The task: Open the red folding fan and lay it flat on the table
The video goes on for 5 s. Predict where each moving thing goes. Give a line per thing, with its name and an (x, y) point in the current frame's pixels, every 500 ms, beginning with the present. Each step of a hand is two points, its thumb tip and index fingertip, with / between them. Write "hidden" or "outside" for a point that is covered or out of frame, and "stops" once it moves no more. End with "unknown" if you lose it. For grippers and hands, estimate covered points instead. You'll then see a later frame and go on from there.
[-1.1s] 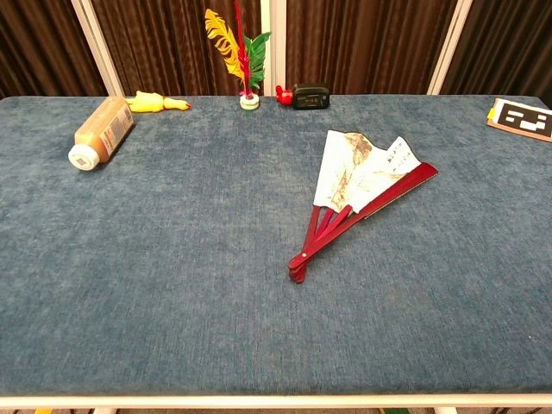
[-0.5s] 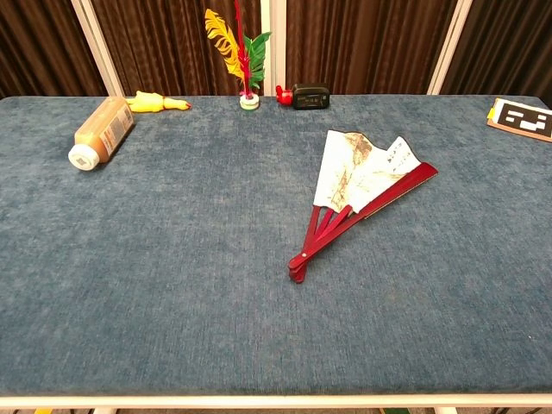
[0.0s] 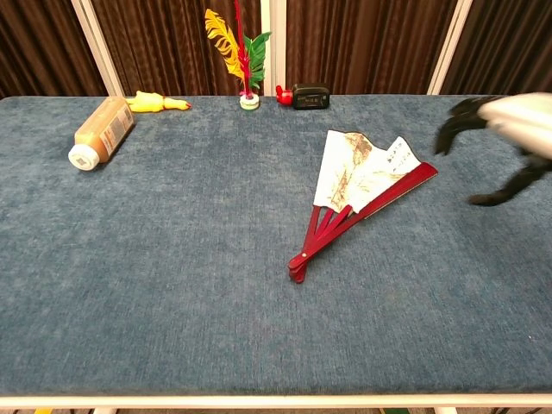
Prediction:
red folding fan: (355, 189) (355, 189) (342, 187) (340, 160) (336, 43) (285, 28) (250, 36) (231, 41) (223, 47) (233, 56) (251, 67)
left robot hand: outside outside outside outside (15, 86)/(19, 23) (147, 81)/(159, 28) (198, 82)/(186, 45) (213, 84)/(202, 59) (216, 78)/(201, 69) (198, 91)/(179, 81) (139, 109)/(118, 91)
right robot hand: (470, 200)/(439, 153) (397, 215)/(377, 184) (373, 200)/(363, 189) (376, 145)/(367, 136) (373, 22)/(369, 8) (311, 1)/(315, 0) (263, 3)/(272, 0) (242, 6)/(256, 1) (235, 19)/(250, 7) (250, 24)/(267, 10) (307, 26)/(316, 8)

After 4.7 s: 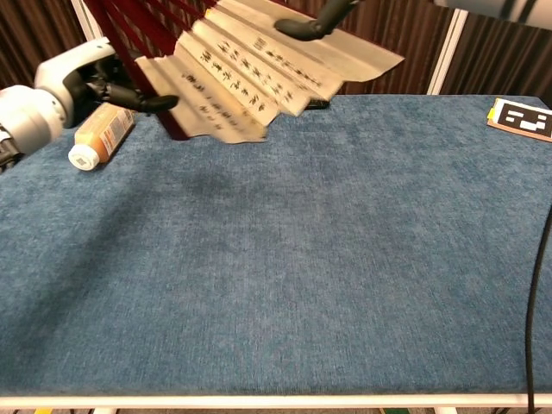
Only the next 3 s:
red folding fan: (241, 62) (257, 71) (276, 75) (291, 91) (299, 134) (298, 172) (298, 179)
left robot hand: (178, 101)/(154, 88) (114, 114)/(95, 92) (99, 109)/(83, 90) (98, 120)/(92, 82) (119, 151)/(129, 63) (98, 154)/(109, 61) outside
right robot hand: (276, 26)/(292, 11) (328, 26)/(332, 6) (371, 41)/(364, 23) (408, 69)/(386, 42) (438, 131)/(383, 56) (474, 166)/(403, 77) outside

